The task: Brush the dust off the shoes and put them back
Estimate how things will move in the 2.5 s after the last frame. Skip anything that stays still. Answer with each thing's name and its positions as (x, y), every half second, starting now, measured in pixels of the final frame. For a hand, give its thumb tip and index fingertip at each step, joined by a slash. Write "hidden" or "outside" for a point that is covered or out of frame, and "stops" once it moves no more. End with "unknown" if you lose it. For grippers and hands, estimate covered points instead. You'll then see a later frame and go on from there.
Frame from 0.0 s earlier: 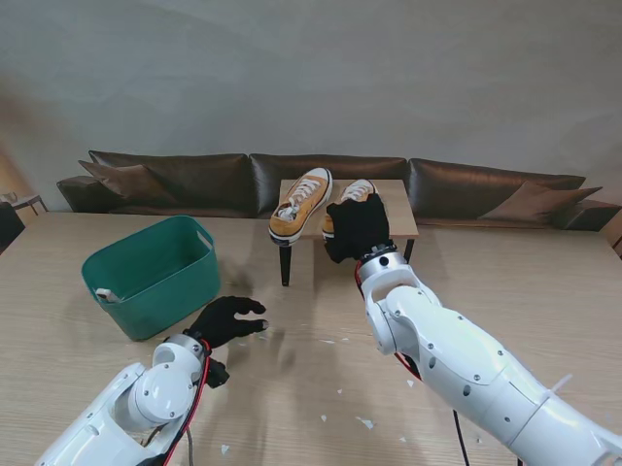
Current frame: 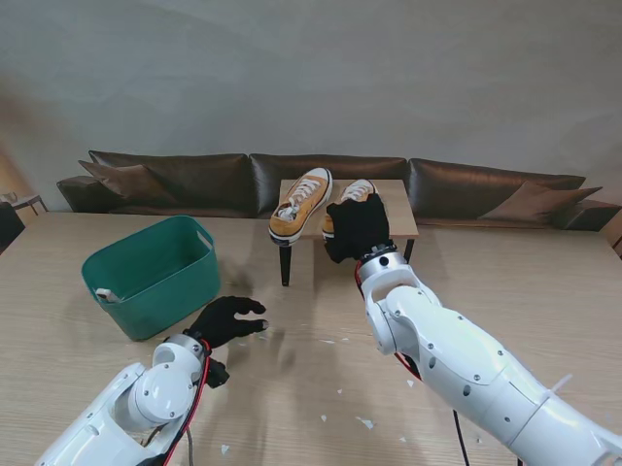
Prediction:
left black-gloved robot hand: (266, 324)/(264, 311) (267, 323)/(265, 310) (268, 323)/(266, 309) (268, 322)/(267, 308) (270, 318)/(269, 302) (272, 312)/(272, 291)
right black-gloved robot hand: (328, 243)/(330, 209) (332, 242)/(339, 202) (335, 241)/(347, 195) (336, 238)/(353, 190) (336, 245)/(353, 204) (345, 277)/(355, 236)

